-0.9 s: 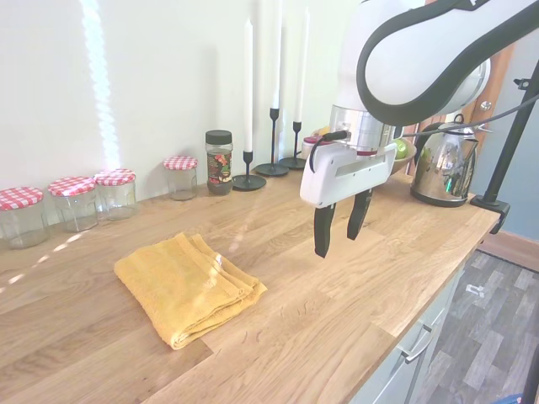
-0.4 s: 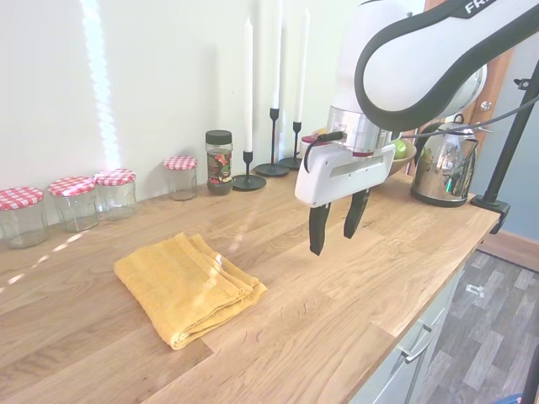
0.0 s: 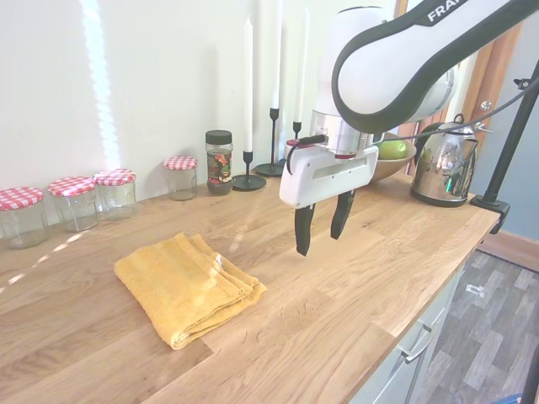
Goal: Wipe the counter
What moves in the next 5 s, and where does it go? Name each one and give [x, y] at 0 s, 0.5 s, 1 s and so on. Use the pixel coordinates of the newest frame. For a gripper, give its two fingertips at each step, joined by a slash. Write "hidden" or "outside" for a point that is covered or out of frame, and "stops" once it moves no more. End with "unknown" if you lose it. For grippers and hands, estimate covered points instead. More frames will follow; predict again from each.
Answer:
yellow folded towel: [189, 287] [189, 287] [189, 287] [189, 286] [190, 285] [194, 281] [199, 278] [199, 277] [224, 256] [259, 233] [301, 214]
robot gripper: [302, 254]/[334, 237] [249, 254]/[286, 236] [190, 261]/[234, 239] [169, 278]/[216, 255] [156, 290]/[201, 268] [167, 282]/[198, 265] [178, 275]/[195, 262] [180, 274]/[191, 263] [209, 255]/[219, 244] [245, 234]/[254, 224] [289, 214]/[298, 205]

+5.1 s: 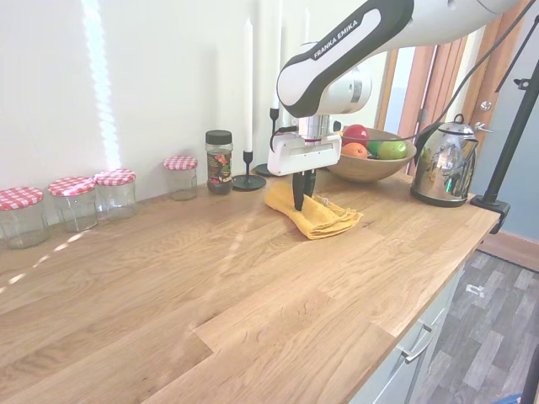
yellow folded towel: [310, 210] [327, 202] [339, 197] [319, 206] [299, 214] [265, 232] [220, 256] [175, 280] [162, 288] [149, 297] [136, 305]
robot gripper: [298, 210]/[307, 201] [315, 199]/[324, 192] [327, 198]/[337, 189] [306, 206]/[316, 197] [285, 215]/[295, 206] [249, 232]/[259, 222] [202, 256]/[213, 245] [155, 279]/[167, 268] [139, 288]/[157, 274] [123, 297]/[147, 281] [107, 306]/[137, 287]

